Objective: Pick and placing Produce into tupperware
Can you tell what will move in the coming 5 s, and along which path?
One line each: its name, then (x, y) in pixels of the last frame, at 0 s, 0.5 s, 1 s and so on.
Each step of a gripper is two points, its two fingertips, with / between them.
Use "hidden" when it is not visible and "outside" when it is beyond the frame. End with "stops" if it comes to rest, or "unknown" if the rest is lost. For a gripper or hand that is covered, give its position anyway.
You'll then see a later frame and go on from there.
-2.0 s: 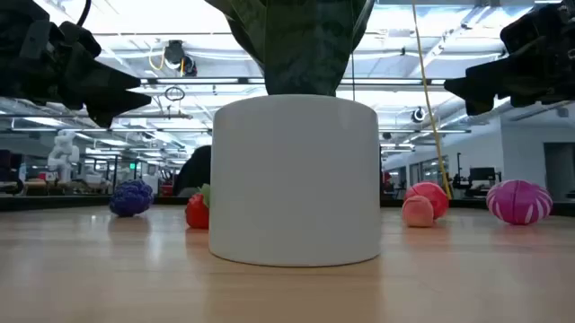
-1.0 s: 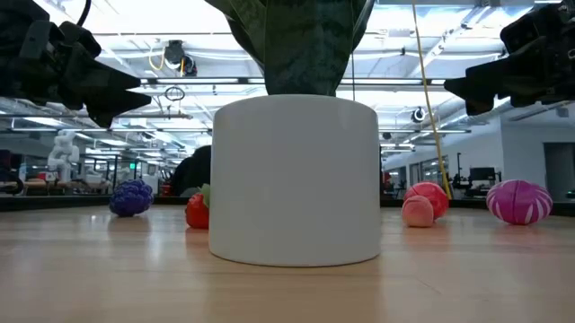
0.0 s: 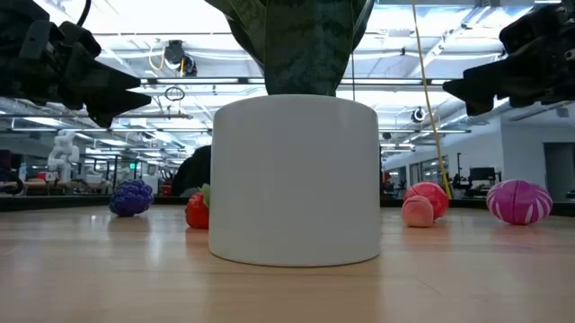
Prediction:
robot's left gripper: (152, 102)/(142, 86) (152, 102)/(142, 86) (152, 102)/(142, 86) (152, 103)/(142, 84) (142, 29)/(137, 9) (147, 43)/(156, 35) (135, 70)/(147, 65) (126, 86)/(144, 85) (110, 138)/(130, 139) (112, 163)/(135, 164) (121, 165)/(152, 165)
robot's right gripper: (463, 96)/(445, 104) (463, 96)/(445, 104) (460, 73)/(443, 86) (466, 17)/(448, 36) outside (427, 42)/(423, 42) (449, 81)/(442, 77) (448, 81)/(442, 77) (448, 79)/(441, 73) stops

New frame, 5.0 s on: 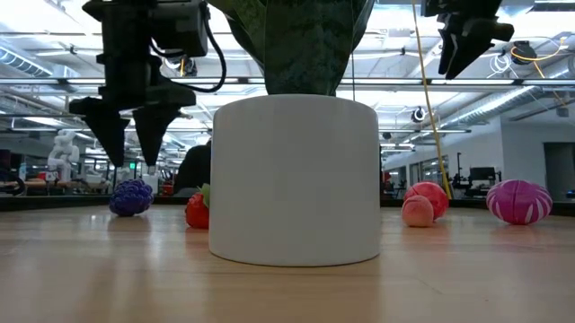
purple toy grapes: (131, 198) (131, 198) (130, 198) (129, 198) (133, 191) (158, 152) (183, 114) (203, 83) hidden hidden hidden
robot's left gripper: (121, 165)/(152, 165) (112, 190)/(145, 188) (117, 195)/(149, 193) (114, 214)/(145, 216) (121, 200)/(151, 200) (128, 200)/(149, 199) (148, 168)/(170, 161) (219, 70)/(233, 57) (271, 63)/(282, 49) (280, 103)/(292, 87) (296, 112)/(309, 93)

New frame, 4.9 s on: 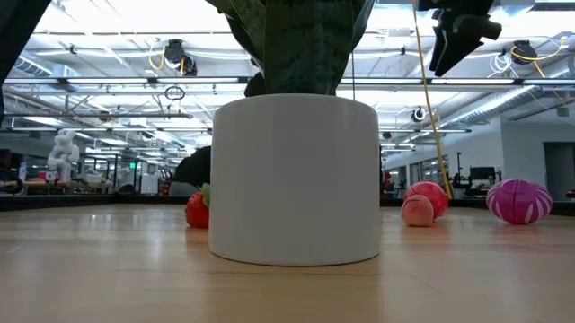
robot's left gripper: (295, 113)/(308, 94) (300, 132)/(314, 114) (304, 144)/(317, 128) (303, 159)/(316, 143) (300, 174)/(314, 160) (301, 178)/(314, 166) (300, 185)/(314, 174) (304, 184)/(318, 172) (303, 178)/(320, 163) (275, 91)/(288, 83) (195, 110)/(203, 112)
robot's right gripper: (436, 75)/(431, 70) (436, 75)/(431, 69) (435, 75)/(431, 69) (435, 75)/(431, 69) (435, 75)/(431, 69) (435, 75)/(431, 69) (435, 75)/(431, 69) (435, 75)/(431, 69) (435, 75)/(431, 69) (434, 76)/(430, 70) (432, 88)/(427, 81)

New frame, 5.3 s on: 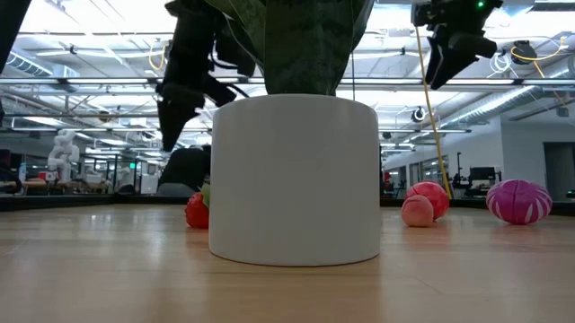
robot's left gripper: (164, 142)/(165, 148) (177, 140)/(177, 137) (175, 173)/(164, 171) (191, 181)/(180, 179) (195, 189)/(184, 186) (200, 210)/(190, 210) (203, 210)/(194, 210) (206, 209)/(198, 209) (205, 209)/(199, 209) (209, 200)/(204, 201) (199, 179)/(195, 180)
robot's right gripper: (432, 88)/(427, 80) (427, 86)/(424, 79) (408, 77)/(407, 71) (403, 74)/(404, 68) (399, 71)/(400, 66) stops

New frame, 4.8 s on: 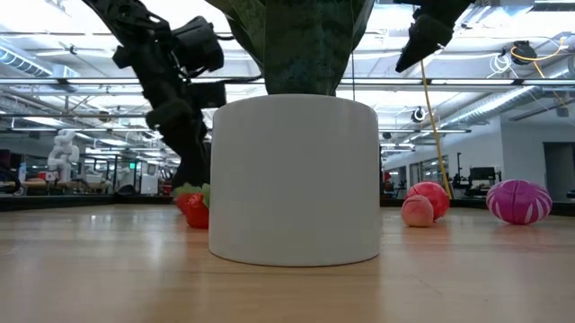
robot's left gripper: (208, 173)/(204, 174) (190, 183)/(186, 183) (180, 186)/(177, 186) (186, 184)/(194, 181) (178, 185)/(197, 180) (173, 185)/(198, 177) (180, 207)/(206, 200) (178, 199)/(201, 195) (189, 186)/(199, 187) (210, 184)/(214, 180) (226, 175)/(231, 171)
robot's right gripper: (397, 70)/(399, 65) (398, 70)/(399, 65) (398, 70)/(399, 65) (398, 70)/(400, 65) (399, 72)/(401, 66) (401, 73)/(402, 67) (404, 75)/(404, 68) (408, 77)/(407, 70) (389, 64)/(391, 59) (384, 59)/(386, 54) (382, 57)/(384, 52)

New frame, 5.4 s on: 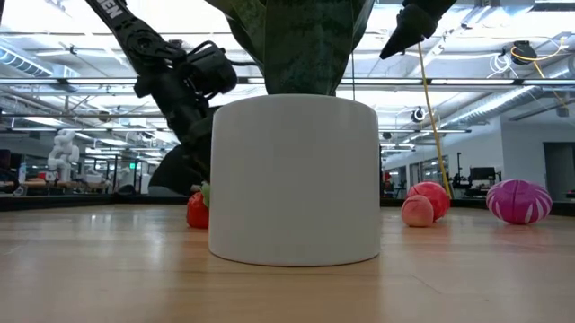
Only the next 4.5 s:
red toy strawberry: hidden hidden hidden hidden hidden hidden hidden hidden (234, 100) (243, 87)
robot's left gripper: (230, 191)/(234, 187) (236, 190)/(240, 185) (240, 189)/(243, 184) (248, 206)/(252, 202) (250, 208)/(255, 205) (253, 206)/(256, 205) (246, 207)/(250, 207) (242, 184)/(247, 183) (234, 124)/(238, 120) (243, 91)/(244, 82)

